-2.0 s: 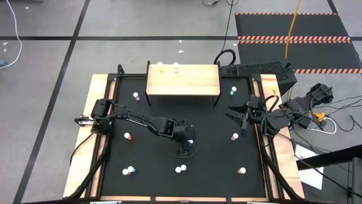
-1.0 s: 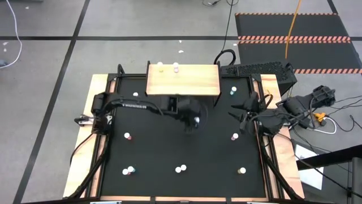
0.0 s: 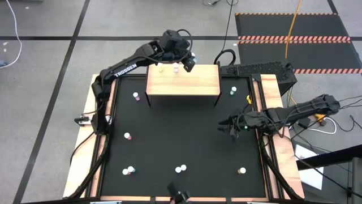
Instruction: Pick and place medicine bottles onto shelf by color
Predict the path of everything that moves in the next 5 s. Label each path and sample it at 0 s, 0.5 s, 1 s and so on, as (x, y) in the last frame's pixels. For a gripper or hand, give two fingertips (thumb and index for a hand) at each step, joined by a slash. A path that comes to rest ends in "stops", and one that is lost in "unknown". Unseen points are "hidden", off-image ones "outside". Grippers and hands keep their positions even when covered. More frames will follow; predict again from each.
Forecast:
blue bottle with white cap: (193, 58) (191, 60) (191, 65) (191, 66) hidden hidden (191, 65) stops
left gripper: (195, 61)/(192, 56) (193, 63)/(190, 58) (192, 68)/(189, 63) (192, 69)/(189, 64) (191, 67)/(188, 62) (190, 68)/(188, 63) (192, 67)/(189, 62) (193, 69)/(188, 60) (181, 64)/(176, 55) (168, 59)/(165, 51) (163, 83)/(162, 75)
right gripper: (217, 129)/(218, 123) (216, 122)/(217, 117) (216, 119)/(218, 115) (217, 119)/(218, 114) (217, 118)/(218, 114) (217, 118)/(218, 113) (217, 117)/(218, 113) (217, 117)/(218, 113) (216, 112)/(218, 108) (216, 107)/(218, 103) (218, 102)/(220, 99)
operator's hand: (171, 203)/(174, 200) (170, 202)/(173, 195) (170, 202)/(173, 193) (168, 200)/(172, 190) (167, 200)/(170, 189) (168, 200)/(170, 190) (169, 199)/(171, 188) (169, 199)/(171, 187) outside outside outside

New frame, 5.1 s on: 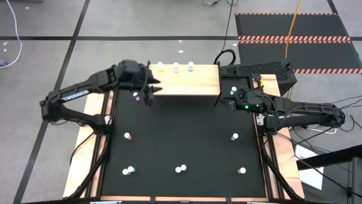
left gripper: (163, 89)/(161, 82) (180, 119)/(180, 111) (171, 150)/(171, 143) (163, 153)/(163, 145) (154, 155)/(155, 148) (145, 158)/(147, 151) (153, 153)/(153, 145) (168, 153)/(167, 145) (174, 151)/(173, 144) (177, 142)/(176, 134) (176, 129)/(176, 121)
right gripper: (219, 101)/(221, 98) (215, 120)/(217, 117) (217, 134)/(218, 130) (207, 136)/(209, 132) (198, 138)/(200, 134) (188, 140)/(191, 136) (194, 142)/(196, 138) (206, 143)/(208, 138) (216, 146)/(218, 139) (226, 150)/(227, 142) (226, 146)/(227, 138)

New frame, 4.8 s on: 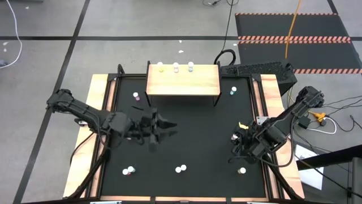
red bottle with white cap: (128, 136) (128, 136) (128, 136) hidden hidden hidden hidden hidden hidden hidden (194, 82)
left gripper: (178, 132)/(178, 125) (173, 125)/(173, 117) (148, 120)/(148, 112) (133, 135)/(135, 126) (129, 139)/(132, 130) (127, 141)/(130, 133) (127, 140)/(130, 134) (129, 137)/(131, 132) (149, 124)/(151, 119) (181, 105)/(181, 100) (195, 85)/(193, 80)
right gripper: (232, 151)/(232, 141) (217, 140)/(219, 133) (205, 136)/(207, 130) (199, 134)/(201, 129) (199, 131)/(201, 127) (199, 130)/(201, 125) (199, 130)/(201, 125) (199, 130)/(201, 125) (199, 133)/(200, 128) (199, 135)/(200, 130) (199, 126)/(200, 121)

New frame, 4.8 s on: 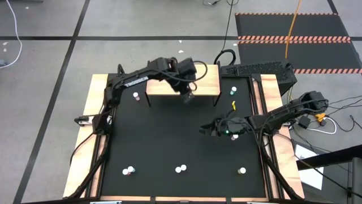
red bottle with white cap: (192, 86) (197, 77) (199, 75) (200, 83) (202, 78) (203, 61) (205, 64) (206, 67) stops
left gripper: (193, 89)/(192, 84) (198, 79)/(196, 74) (201, 76)/(198, 71) (203, 84)/(200, 79) (204, 81)/(201, 76) (204, 64)/(201, 59) (206, 67)/(203, 62) (207, 70)/(205, 64) stops
right gripper: (199, 131)/(200, 126) (199, 118)/(200, 113) (203, 101)/(204, 95) (207, 83)/(211, 76) (206, 84)/(210, 76) (208, 86)/(213, 79) (211, 87)/(216, 81) stops

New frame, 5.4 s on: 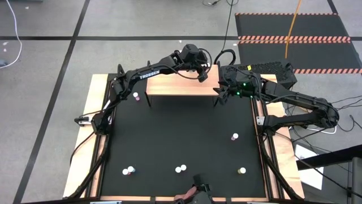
left gripper: (207, 71)/(205, 66) (207, 71)/(204, 65) (208, 72)/(204, 64) (208, 73)/(203, 63) (207, 66)/(201, 54) (189, 52)/(185, 39) (173, 85)/(167, 73) (157, 117)/(149, 108) (149, 142)/(142, 133) (153, 159)/(148, 147) (169, 177)/(167, 163)
right gripper: (213, 88)/(218, 82) (213, 88)/(218, 82) (213, 88)/(218, 82) (213, 88)/(218, 82) (213, 88)/(218, 82) (207, 88)/(212, 82) (205, 105)/(208, 98) (203, 121)/(204, 115) (204, 132)/(204, 126) (208, 136)/(209, 130) (207, 140)/(208, 134)
operator's hand: (186, 198)/(195, 187) (185, 198)/(194, 186) (185, 198)/(193, 185) (184, 197)/(192, 184) (180, 202)/(188, 190) outside outside outside outside outside outside

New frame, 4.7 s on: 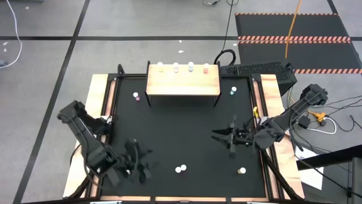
small bottle with white cap: (178, 170) (178, 170) (178, 170) (178, 170) (178, 170) (178, 170) (178, 170) (177, 165) (172, 142) (163, 104) (157, 78)
left gripper: (157, 164)/(152, 151) (177, 185)/(178, 171) (173, 180)/(173, 165) (175, 176)/(174, 164) (176, 175)/(176, 165) (177, 174)/(176, 166) (178, 173)/(177, 167) (177, 168)/(176, 163) (172, 146)/(171, 140) (164, 108)/(163, 103) (159, 82)/(157, 76)
right gripper: (211, 137)/(212, 130) (205, 142)/(206, 137) (203, 144)/(204, 139) (204, 137)/(206, 132) (205, 135)/(207, 130) (207, 134)/(208, 129) (208, 134)/(209, 128) (208, 134)/(209, 128) (208, 133)/(209, 127) (208, 128)/(210, 122) (207, 114)/(209, 108)

